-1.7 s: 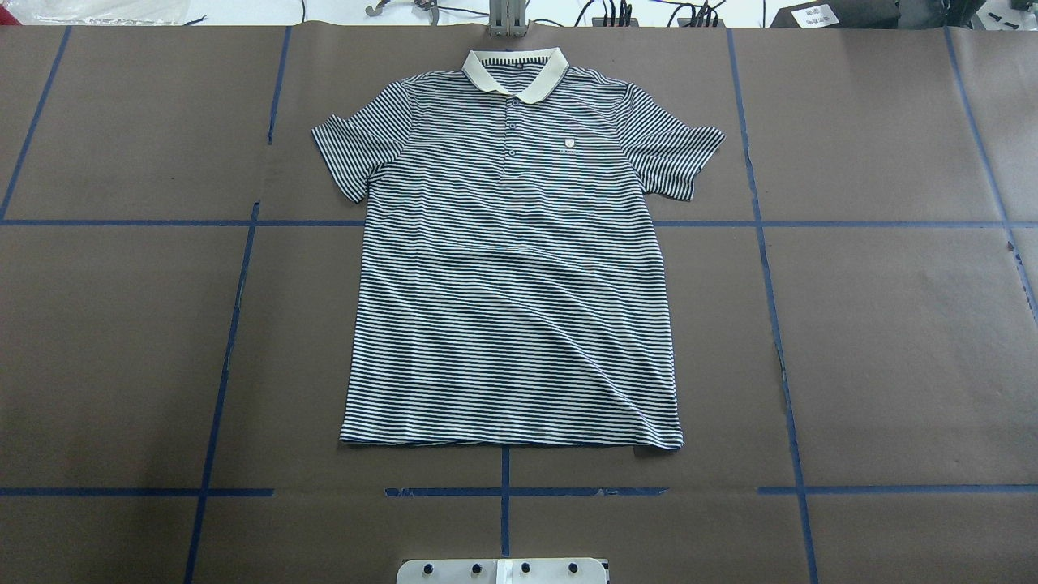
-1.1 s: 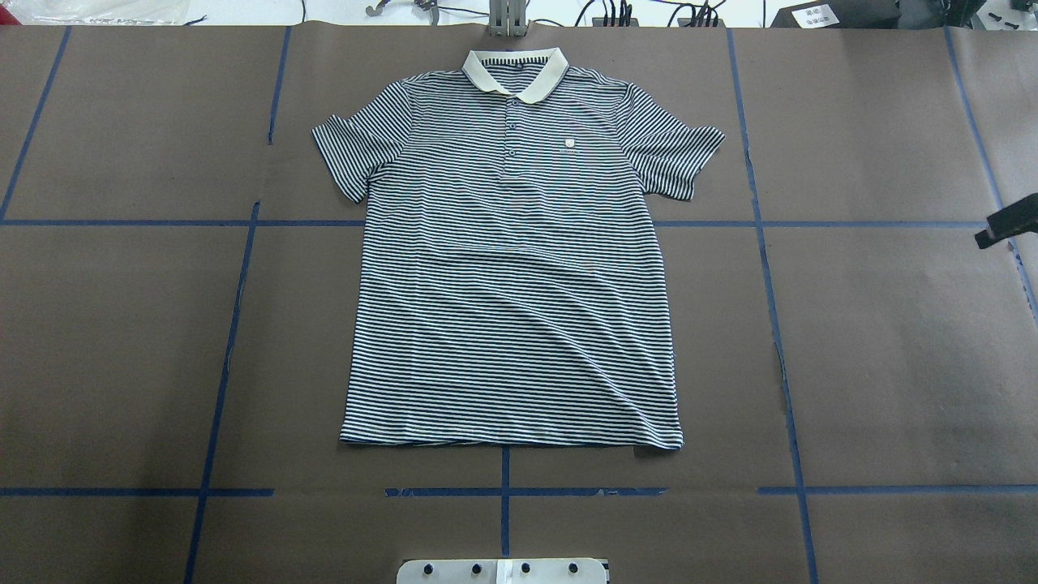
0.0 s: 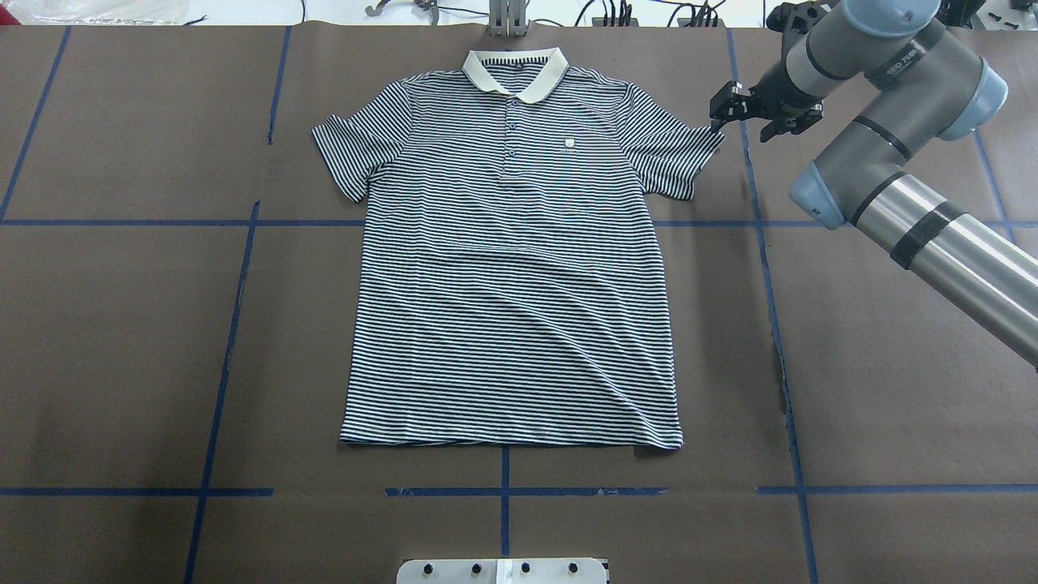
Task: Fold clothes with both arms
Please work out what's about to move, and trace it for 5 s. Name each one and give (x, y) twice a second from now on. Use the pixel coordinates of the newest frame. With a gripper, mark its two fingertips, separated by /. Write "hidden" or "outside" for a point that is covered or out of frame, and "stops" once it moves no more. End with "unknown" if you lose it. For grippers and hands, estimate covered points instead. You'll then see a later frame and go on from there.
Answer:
robot's left gripper: outside outside outside outside outside outside outside outside outside (127, 157)/(181, 153) (252, 156)/(305, 147)
robot's right gripper: (711, 128)/(759, 137) (697, 133)/(737, 139) (699, 134)/(733, 138) (706, 138)/(719, 140) (681, 134)/(682, 134) (600, 139)/(600, 139) (567, 129)/(567, 129) (566, 118)/(575, 121) (539, 104)/(583, 122) (582, 115)/(636, 139) (638, 134)/(691, 159)

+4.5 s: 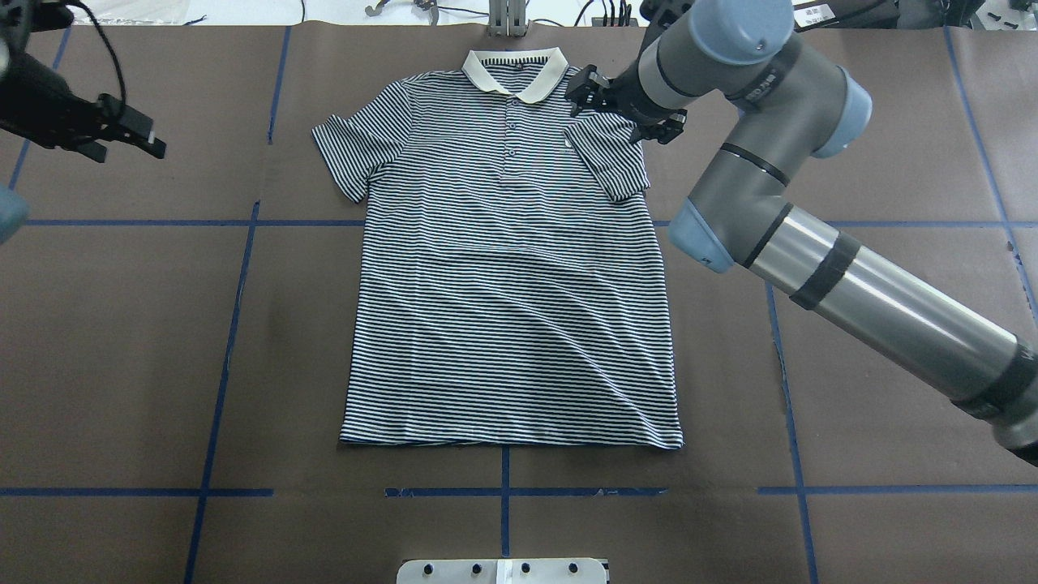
robot's left gripper: (111, 157)/(166, 154) (248, 156)/(301, 147) (287, 155)/(330, 148) (306, 149)/(332, 145) (309, 137)/(334, 134) (305, 135)/(330, 131) (313, 131)/(335, 128) (325, 125)/(326, 125) (340, 114)/(340, 114) (391, 118)/(391, 117) (418, 111)/(419, 111)
robot's right gripper: (577, 113)/(630, 137) (636, 133)/(689, 158) (648, 142)/(701, 164) (647, 145)/(700, 167) (646, 148)/(700, 170) (645, 150)/(699, 172) stops

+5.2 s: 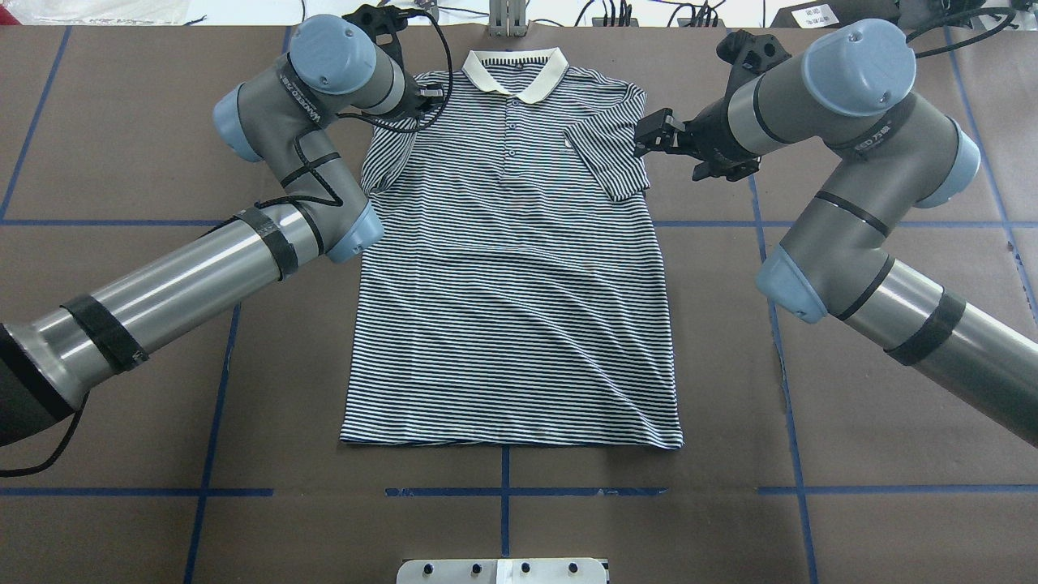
robot's left gripper: (421, 115)/(422, 115) (434, 132)/(437, 131) (405, 156)/(442, 151) (383, 194)/(424, 189) (381, 198)/(423, 194) (381, 201)/(423, 195) (380, 202)/(422, 196) (379, 202)/(421, 196) (378, 203)/(420, 197) (374, 207)/(416, 199) (346, 290)/(387, 278)
robot's right gripper: (637, 152)/(691, 173) (632, 153)/(685, 176) (595, 228)/(647, 256) (592, 360)/(644, 390) (646, 414)/(692, 444) (659, 427)/(699, 454) (657, 430)/(694, 455) (657, 433)/(691, 455) (671, 444)/(672, 445) (676, 438)/(676, 438) (699, 444)/(699, 444)

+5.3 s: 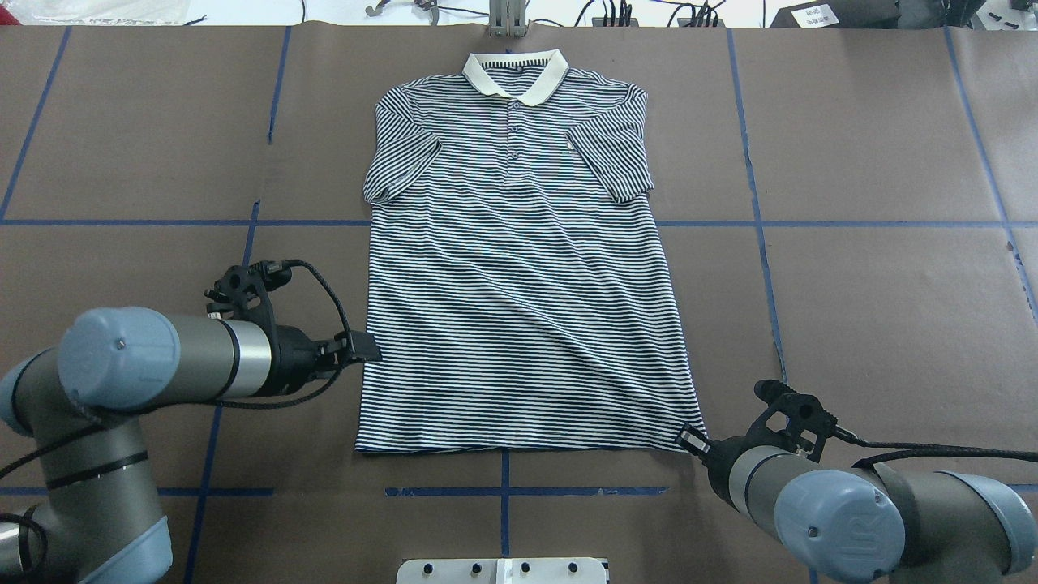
striped polo shirt: (519, 264) (519, 264) (519, 264) (519, 264) (519, 264) (524, 278) (529, 297) (530, 311) (530, 306) (530, 258) (531, 229)
robot's left gripper: (339, 365)/(380, 350) (347, 433)/(386, 421) (349, 445)/(380, 436) (352, 446)/(376, 439) (364, 443)/(366, 442) (357, 441)/(358, 441) (337, 452)/(338, 452) (343, 475)/(344, 475) (347, 454)/(347, 453) (378, 311)/(379, 310) (375, 191)/(375, 191)
robot's right gripper: (699, 447)/(699, 447) (699, 448)/(699, 448) (698, 448)/(699, 448) (698, 448)/(699, 448) (698, 448)/(699, 448) (701, 465)/(701, 466) (712, 497)/(712, 497) (722, 505)/(723, 505) (731, 457)/(732, 457) (690, 329)/(691, 329) (691, 216)/(691, 217)

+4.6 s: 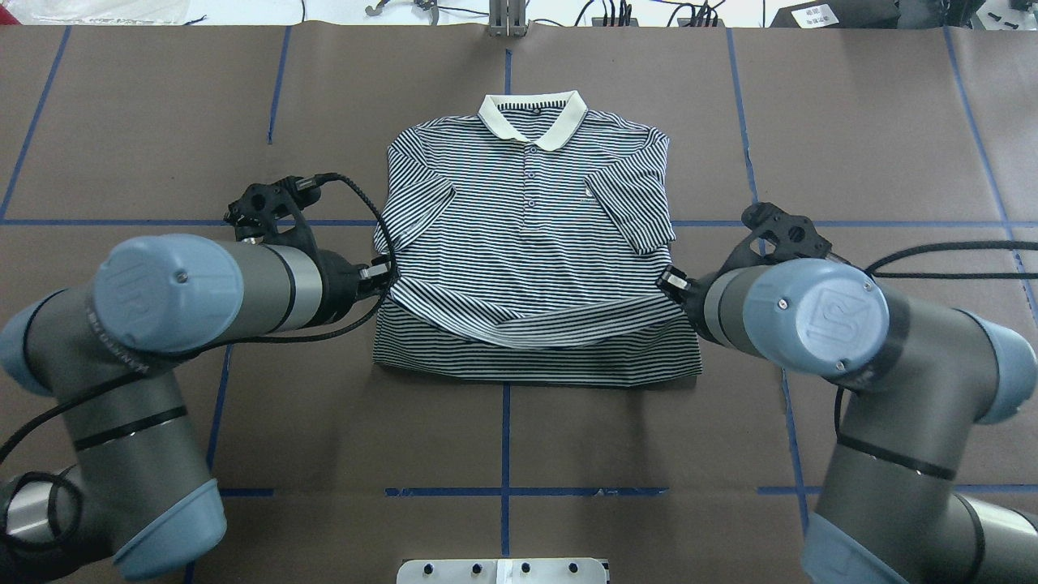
striped polo shirt: (530, 248) (532, 225) (530, 212) (528, 208) stops
robot's left gripper: (383, 282)/(384, 281) (370, 179)/(370, 179) (378, 154)/(379, 154) (371, 147)/(372, 147) (366, 133)/(367, 133) (368, 135)/(368, 134) (368, 137)/(370, 136) (356, 141)/(387, 133) (358, 140)/(388, 131) (358, 141)/(390, 131) (361, 150)/(392, 141)
robot's right gripper: (687, 302)/(688, 302) (691, 202)/(692, 202) (675, 161)/(676, 162) (670, 150)/(670, 151) (673, 142)/(673, 142) (669, 139)/(670, 139) (666, 138)/(666, 138) (664, 138)/(665, 138) (664, 139)/(668, 141) (638, 135)/(676, 154) (660, 201)/(700, 225)

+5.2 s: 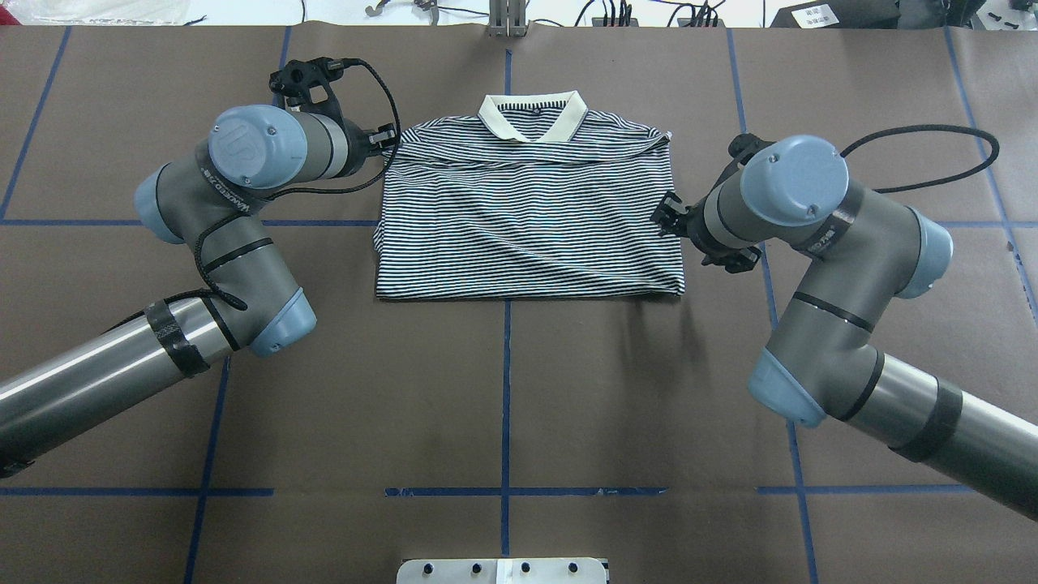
striped polo shirt: (527, 204) (527, 204) (528, 205) (537, 217) (546, 229) (555, 242) (589, 342) (613, 412) stops
robot's left gripper: (361, 153)/(393, 143) (358, 158)/(390, 149) (358, 160)/(389, 151) (354, 162)/(386, 153) (354, 164)/(386, 155) (358, 170)/(390, 162) (370, 178)/(401, 167) (390, 207)/(422, 195) (413, 277)/(444, 261) (420, 360)/(451, 344) (412, 387)/(443, 373)
robot's right gripper: (662, 230)/(702, 256) (657, 276)/(695, 302) (656, 285)/(689, 305) (663, 286)/(684, 299) (674, 290)/(675, 290) (695, 348)/(695, 348) (696, 520)/(697, 521) outside (667, 570)/outside (664, 444)/(716, 509) (657, 409)/(708, 470)

